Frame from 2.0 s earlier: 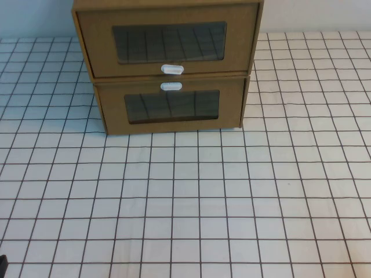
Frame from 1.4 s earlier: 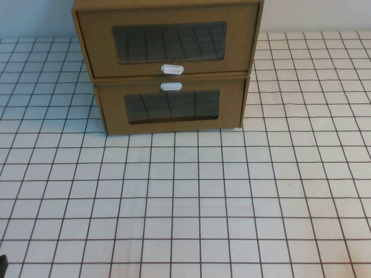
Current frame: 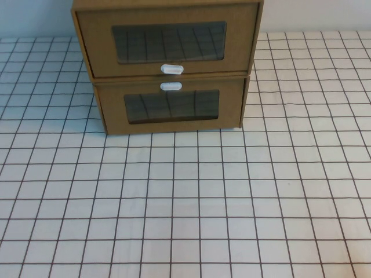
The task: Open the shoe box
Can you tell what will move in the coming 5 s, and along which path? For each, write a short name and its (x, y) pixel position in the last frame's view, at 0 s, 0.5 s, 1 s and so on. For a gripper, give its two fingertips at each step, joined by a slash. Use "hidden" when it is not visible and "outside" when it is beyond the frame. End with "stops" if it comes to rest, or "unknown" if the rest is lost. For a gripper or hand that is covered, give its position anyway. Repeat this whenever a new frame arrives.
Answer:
right gripper: outside outside outside outside outside outside outside outside outside (255, 136)/(253, 156) (219, 108)/(214, 131)

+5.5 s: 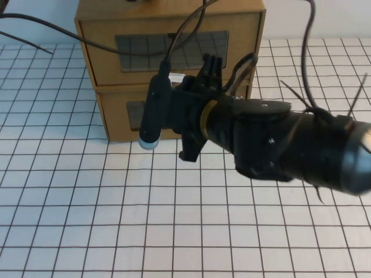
brown cardboard shoe box drawer with window and white handle: (171, 49) (171, 49) (171, 49) (170, 48) (170, 48) (176, 54) (180, 70) (183, 84) (180, 89) stops
right gripper: (182, 81)/(176, 107) (179, 77)/(175, 98) (175, 73)/(173, 90) (173, 71)/(171, 83) (173, 71)/(172, 80) (178, 81)/(177, 89) (185, 117)/(184, 126) (196, 147)/(193, 162) (208, 155)/(201, 184) (333, 97)/(307, 138) outside

